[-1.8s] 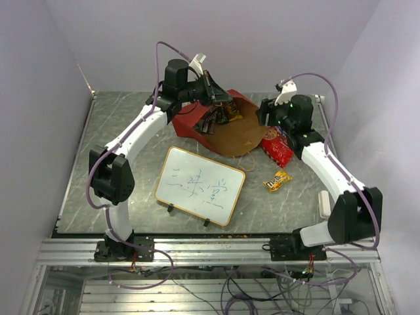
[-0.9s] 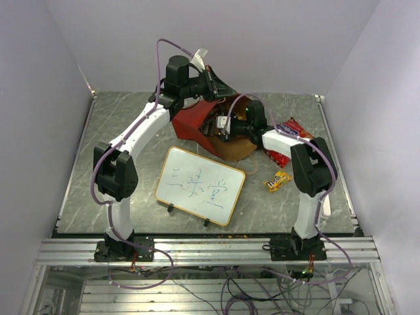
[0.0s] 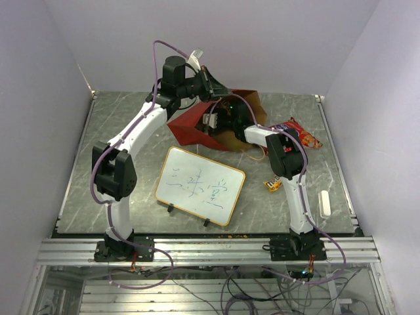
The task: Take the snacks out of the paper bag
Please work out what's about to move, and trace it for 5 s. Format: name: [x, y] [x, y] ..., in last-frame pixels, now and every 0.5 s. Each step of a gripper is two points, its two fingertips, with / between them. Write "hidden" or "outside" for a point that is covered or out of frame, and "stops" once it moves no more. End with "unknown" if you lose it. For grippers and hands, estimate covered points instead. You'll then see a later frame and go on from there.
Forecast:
red paper bag: [219, 121] [216, 115] [212, 110] [201, 101] [203, 108] [207, 113] [210, 115] [211, 117] stops
purple candy packet: hidden hidden hidden hidden hidden hidden hidden [277, 167] [290, 188] stops
yellow candy packet: [225, 106] hidden hidden [220, 98] hidden hidden hidden [218, 109] stops
silver snack packet: hidden [208, 121] [209, 119] hidden [192, 110] [193, 112] [194, 114] [195, 116] stops
brown and white snack wrapper: hidden hidden hidden hidden [186, 112] [186, 114] [187, 117] [188, 118] stops
robot's left gripper: [234, 94]/[234, 94] [228, 96]/[228, 96] [211, 64]/[212, 64] [213, 49]/[213, 49] [218, 69]/[218, 69] [221, 88]/[221, 87] [219, 93]/[219, 93] [217, 97]/[217, 96] [218, 100]/[218, 100] stops
robot's right gripper: [207, 121]/[207, 114] [208, 105]/[208, 105] [209, 92]/[209, 92] [188, 93]/[188, 93] [193, 98]/[193, 98] [214, 104]/[214, 104] [230, 132]/[230, 132] [279, 157]/[279, 157] [295, 182]/[295, 182] [292, 178]/[297, 184] [261, 142]/[273, 141]

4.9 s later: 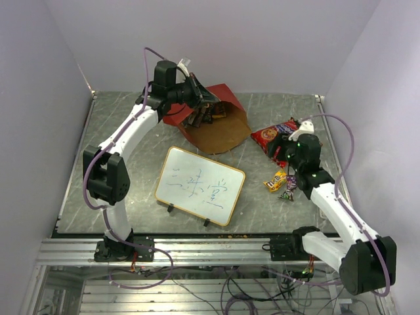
yellow candy packet: [219, 111] [219, 112] [219, 113] hidden hidden hidden hidden [229, 123] hidden [219, 118] [220, 120]
silver snack packet: [196, 117] [196, 118] [196, 119] hidden hidden hidden hidden hidden [200, 127] [197, 123] [197, 123]
robot's left gripper: [220, 101]/[220, 101] [220, 101]/[220, 101] [222, 97]/[223, 97] [226, 100]/[227, 100] [229, 103]/[229, 103] [231, 103]/[232, 103] [231, 103]/[232, 103] [231, 103]/[232, 103] [230, 92]/[231, 91] [216, 75]/[216, 75] [214, 79]/[215, 79]
robot's right gripper: [267, 143]/[279, 144] [228, 143]/[232, 131] [220, 132]/[220, 121] [218, 128]/[219, 115] [220, 120]/[220, 108] [221, 117]/[222, 110] [222, 118]/[222, 118] [225, 131]/[225, 131] [221, 127]/[221, 127] [218, 117]/[218, 117] [223, 119]/[223, 119]

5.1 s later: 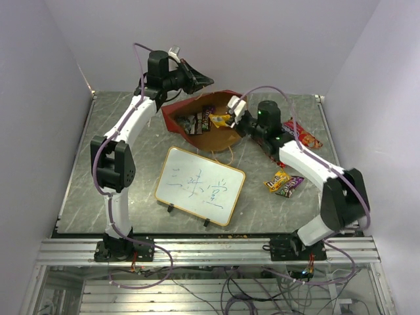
yellow candy packet: [220, 120] [247, 132] [271, 153] [278, 177] hidden hidden hidden [281, 182] stops
robot's left gripper: [214, 82]/[214, 82] [214, 84]/[214, 84] [213, 86]/[214, 85] [214, 87]/[214, 87] [215, 88]/[215, 88] [217, 89]/[217, 88] [218, 89]/[218, 89] [220, 91]/[220, 91] stops
robot's right gripper: [226, 120]/[226, 120] [255, 132]/[255, 132] [281, 156]/[281, 156] [291, 168]/[291, 168] [282, 179]/[282, 178] [273, 189]/[277, 178] [256, 179]/[263, 164] [230, 142]/[244, 132] [218, 136]/[233, 129] [212, 136]/[225, 125] [206, 144]/[210, 128]

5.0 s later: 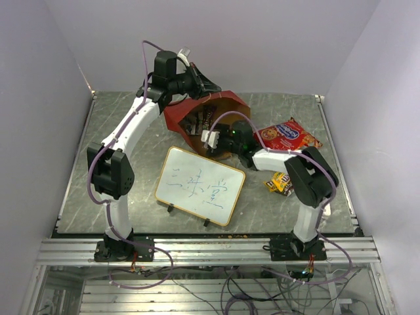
silver snack packet: [197, 123] hidden hidden hidden hidden [199, 125] [206, 130] [232, 139] [263, 154] [286, 162] [291, 167]
brown and white snack wrapper: [191, 124] hidden hidden hidden hidden [194, 121] [197, 120] [201, 121] stops
robot's left gripper: [222, 90]/[223, 90] [223, 92]/[223, 92] [223, 94]/[223, 94] [223, 97]/[223, 97] [222, 98]/[223, 97] [220, 97]/[221, 97] [220, 95]/[220, 95] [218, 100]/[218, 99] [219, 101]/[220, 101] [221, 101]/[222, 101] [225, 99]/[226, 98]
robot's right gripper: [206, 143]/[209, 128] [196, 132]/[196, 117] [190, 130]/[189, 116] [189, 123]/[190, 114] [195, 113]/[195, 113] [203, 118]/[203, 118] [213, 130]/[213, 130] [239, 140]/[239, 140] [273, 166]/[273, 166] [299, 168]/[299, 168] [295, 175]/[295, 175]

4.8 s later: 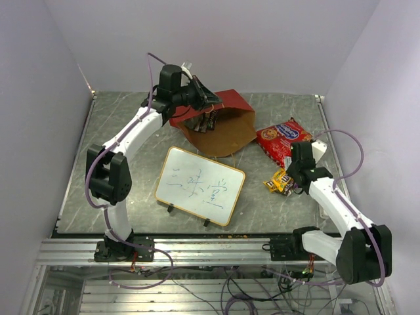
silver snack packet: [290, 165] [291, 169] [293, 172] [293, 175] hidden hidden hidden hidden hidden hidden hidden
robot's left gripper: [223, 102]/[224, 101] [227, 99]/[227, 98] [227, 100]/[228, 100] [229, 98]/[229, 98] [230, 98]/[231, 98] [232, 97]/[232, 97] [232, 96]/[232, 95] [232, 99]/[232, 99] [231, 100]/[232, 100] [230, 102]/[230, 102] [229, 103]/[229, 103]
robot's right gripper: [295, 171]/[295, 171] [295, 177]/[295, 177] [293, 167]/[302, 173] [261, 144]/[273, 144] [217, 135]/[227, 131] [209, 138]/[213, 126] [209, 135]/[208, 122] [206, 131]/[204, 118] [203, 126]/[202, 118] [201, 122]/[201, 122] [204, 125]/[204, 125]

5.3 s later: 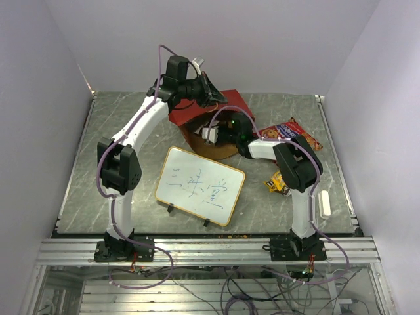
brown and white snack wrapper: [206, 129] [214, 133] [230, 137] [259, 141] [281, 161] [285, 183] stops
robot's left gripper: [229, 102]/[229, 102] [228, 104]/[228, 104] [226, 101]/[226, 101] [224, 107]/[224, 106] [225, 105]/[226, 105] [226, 104]/[226, 104] [226, 100]/[226, 100] [228, 97]/[228, 97] [228, 96]/[229, 95] stops
robot's right gripper: [207, 128]/[207, 128] [215, 130]/[215, 130] [234, 137]/[234, 137] [263, 146]/[263, 146] [286, 162]/[286, 162] [285, 173]/[285, 173] [282, 170]/[287, 172] [273, 152]/[280, 153] [252, 147]/[264, 144] [230, 148]/[237, 136] [216, 138]/[217, 123]

